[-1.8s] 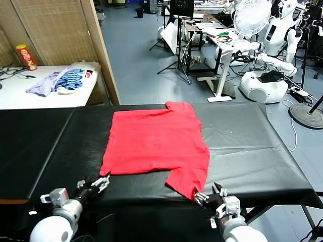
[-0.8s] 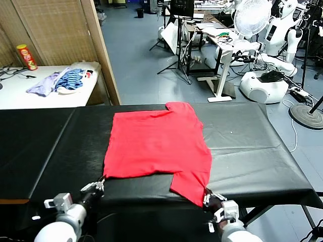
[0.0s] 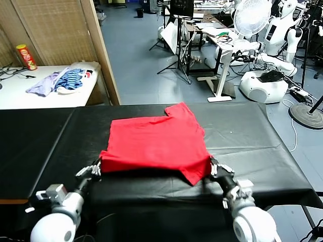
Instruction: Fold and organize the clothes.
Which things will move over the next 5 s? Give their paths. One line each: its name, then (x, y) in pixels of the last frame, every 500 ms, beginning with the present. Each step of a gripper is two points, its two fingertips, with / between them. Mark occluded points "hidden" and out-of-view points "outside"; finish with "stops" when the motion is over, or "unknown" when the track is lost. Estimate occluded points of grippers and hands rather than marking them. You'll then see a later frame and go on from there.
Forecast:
red T-shirt: (157, 144) (155, 139) (155, 139) (154, 140) (154, 143) (154, 152) (153, 156) (153, 156) (153, 156) (153, 157) (153, 159)
robot's left gripper: (101, 156)/(103, 156) (98, 152)/(103, 151) (93, 160)/(112, 158) (102, 165)/(110, 164) (99, 165)/(100, 165) (95, 178)/(101, 179) (82, 180)/(103, 183) (89, 142)/(107, 141) (102, 133)/(118, 131) (109, 133)/(116, 131) (112, 130)/(113, 129)
robot's right gripper: (206, 145)/(204, 146) (205, 140)/(196, 141) (210, 155)/(195, 160) (202, 161)/(201, 161) (210, 164)/(208, 164) (215, 182)/(205, 184) (227, 154)/(207, 158) (210, 118)/(193, 121) (197, 115)/(182, 118) (189, 120)/(183, 121) (190, 116)/(188, 116)

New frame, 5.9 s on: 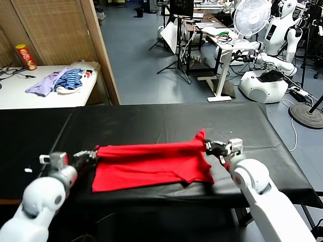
red T-shirt: (153, 163) (153, 167) (153, 167) (152, 166) (151, 165) (150, 164) (151, 164) (153, 165) (127, 163) (129, 161) (139, 160)
robot's left gripper: (99, 149)/(101, 149) (96, 165)/(107, 166) (95, 152)/(113, 152) (104, 152)/(115, 151) (104, 149)/(105, 149) (96, 145)/(107, 145) (95, 159)/(112, 156) (106, 165)/(108, 165) (71, 158)/(73, 159) (111, 151)/(113, 151) (149, 150)/(150, 150)
robot's right gripper: (204, 146)/(203, 147) (213, 143)/(199, 147) (211, 141)/(195, 143) (202, 144)/(191, 145) (200, 142)/(199, 142) (205, 144)/(194, 145) (211, 144)/(194, 146) (210, 143)/(192, 145) (210, 144)/(192, 146) (216, 148)/(197, 149) (215, 148)/(196, 149)

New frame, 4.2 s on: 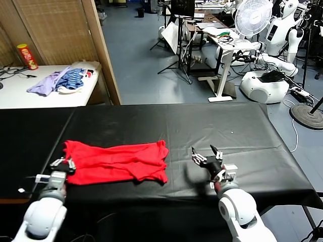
red T-shirt: (116, 163) (137, 160) (141, 161) (141, 161) (141, 161) (141, 161) (134, 161) (105, 156) (76, 152) (92, 155) (119, 159)
robot's left gripper: (69, 154)/(71, 154) (135, 148)/(137, 148) (151, 151)/(157, 151) (128, 151)/(144, 147) (102, 158)/(119, 153) (109, 164)/(120, 158) (115, 161)/(116, 160) (78, 154)/(80, 154) (54, 137)/(56, 137) (123, 148)/(125, 148) (132, 140)/(152, 145)
robot's right gripper: (211, 145)/(193, 147) (217, 148)/(198, 149) (211, 147)/(192, 149) (179, 142)/(161, 148) (173, 139)/(157, 148) (179, 139)/(161, 143) (187, 139)/(169, 143) (202, 145)/(182, 149) (202, 147)/(183, 151) (195, 149)/(177, 154) (168, 156)/(151, 159)

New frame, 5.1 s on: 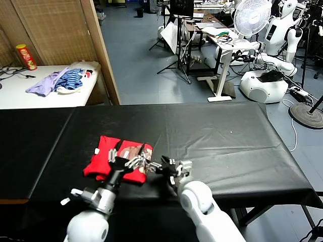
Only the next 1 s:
red T-shirt: (119, 159) (124, 158) (135, 154)
robot's left gripper: (128, 139)/(148, 144) (111, 141)/(132, 144) (103, 151)/(124, 152)
robot's right gripper: (164, 156)/(147, 159) (148, 151)/(143, 152) (172, 139)/(161, 146)

